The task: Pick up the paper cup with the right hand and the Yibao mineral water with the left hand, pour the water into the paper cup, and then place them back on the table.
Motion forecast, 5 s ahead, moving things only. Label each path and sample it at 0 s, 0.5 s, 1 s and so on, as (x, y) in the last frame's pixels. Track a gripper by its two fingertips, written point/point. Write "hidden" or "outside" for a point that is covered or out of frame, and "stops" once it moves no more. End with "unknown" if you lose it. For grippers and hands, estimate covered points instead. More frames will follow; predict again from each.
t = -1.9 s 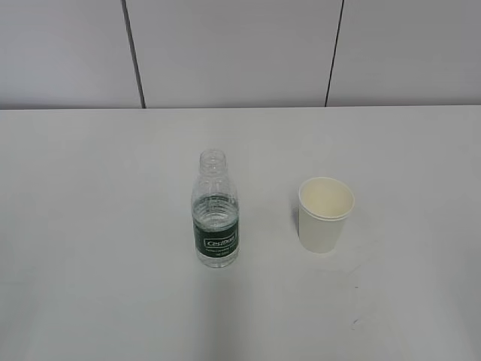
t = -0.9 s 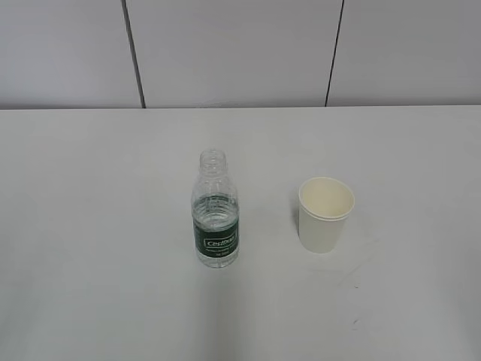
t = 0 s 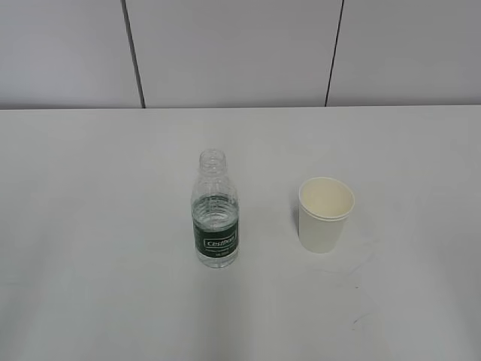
robot's left gripper: outside outside outside outside outside (46, 196)/(75, 209) (79, 246)/(103, 261) (83, 240)/(106, 256) (85, 237)/(108, 253) (85, 237)/(108, 253) (94, 231)/(116, 248)
robot's right gripper: outside outside outside (470, 166)/outside (415, 189)/(460, 174) (376, 259)/(411, 236) (356, 272)/(386, 248) (328, 247)/(360, 223) (313, 243)/(341, 219) (304, 237)/(329, 212) (304, 238)/(325, 215)

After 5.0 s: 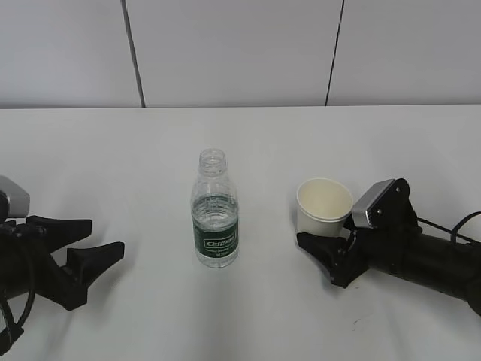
clear water bottle with green label: (216, 214) (216, 214) (216, 214) (217, 211) (217, 211) (217, 211) (215, 208) (213, 205) (212, 200) (206, 170) (200, 162)
white paper cup: (322, 215) (322, 215) (322, 215) (322, 215) (322, 215) (322, 215) (322, 215) (322, 215) (317, 217) (297, 226) (262, 236)
robot's left gripper: (92, 232)/(114, 249) (121, 220)/(138, 240) (183, 206)/(201, 232) (203, 208)/(221, 231) (214, 208)/(234, 230) (217, 213)/(237, 234) (216, 215)/(231, 228) (216, 214)/(230, 228) (215, 211)/(229, 227) (205, 171)/(220, 191) (196, 157)/(208, 182)
robot's right gripper: (304, 238)/(325, 215) (304, 237)/(325, 215) (304, 237)/(325, 215) (304, 237)/(325, 215) (304, 237)/(325, 215) (304, 237)/(325, 215) (304, 237)/(325, 215) (303, 237)/(325, 215) (300, 237)/(319, 214) (283, 249)/(295, 224) (251, 264)/(258, 232)

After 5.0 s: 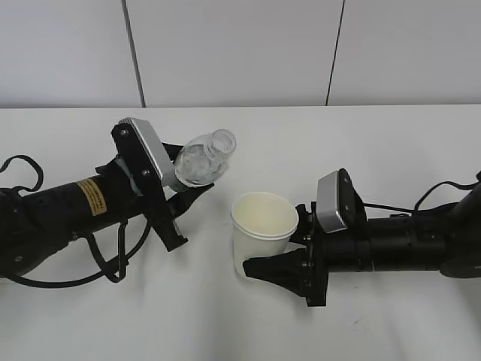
clear water bottle with green label: (200, 162) (198, 156) (197, 152) (197, 154) (197, 156) (197, 158) (197, 159) (197, 158) (197, 158) (198, 157) (193, 143)
white paper cup: (262, 236) (251, 236) (244, 238) (243, 243) (244, 247) (244, 251) (244, 255) (244, 255) (244, 253) (244, 251) (245, 243)
robot's left gripper: (196, 157)/(208, 182) (189, 133)/(201, 159) (190, 132)/(198, 158) (191, 132)/(197, 158) (193, 133)/(196, 158) (194, 133)/(195, 157) (195, 132)/(195, 156) (195, 132)/(195, 155) (195, 131)/(195, 155) (194, 131)/(195, 155) (197, 133)/(209, 159)
robot's right gripper: (251, 264)/(258, 232) (238, 271)/(244, 237) (234, 268)/(238, 233) (235, 273)/(239, 238) (235, 276)/(237, 241) (239, 282)/(241, 247) (240, 288)/(241, 251) (240, 287)/(241, 251) (240, 287)/(241, 251) (239, 281)/(241, 246) (236, 272)/(239, 236)

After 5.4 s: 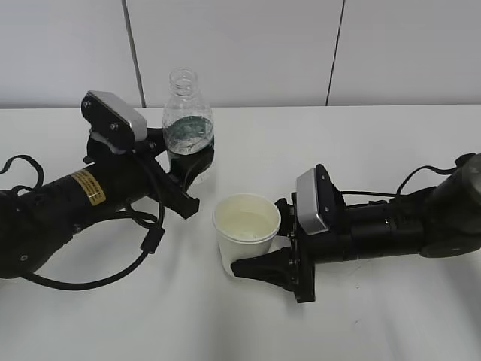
clear water bottle with green label: (189, 132) (196, 174) (204, 216) (227, 234) (237, 234) (235, 232) stops
white paper cup: (246, 236) (275, 214) (304, 191) (309, 194) (306, 197) (306, 199) (307, 204) stops
robot's left gripper: (190, 139)/(209, 154) (189, 182)/(199, 201) (209, 223)/(216, 245) (232, 235)/(241, 257) (239, 241)/(248, 263) (234, 231)/(248, 257) (223, 233)/(235, 260) (181, 225)/(191, 251) (116, 191)/(137, 203) (47, 172)/(77, 174) (46, 156)/(76, 158)
robot's right gripper: (239, 263)/(242, 229) (268, 227)/(278, 201) (288, 211)/(306, 192) (290, 208)/(309, 188) (288, 216)/(307, 195) (286, 217)/(309, 190) (292, 232)/(317, 206) (308, 250)/(335, 227) (365, 224)/(402, 215) (385, 200)/(424, 196) (409, 145)/(450, 147)

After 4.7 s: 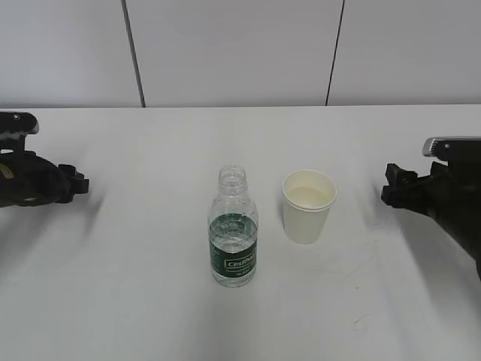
robot's left gripper: (50, 175)/(79, 177) (34, 139)/(65, 142) outside/(27, 147) outside/(15, 137) outside outside outside stops
robot's right gripper: (394, 174)/(434, 173) (402, 138)/(442, 140) (418, 117)/(461, 116) (436, 116)/outside outside outside outside stops

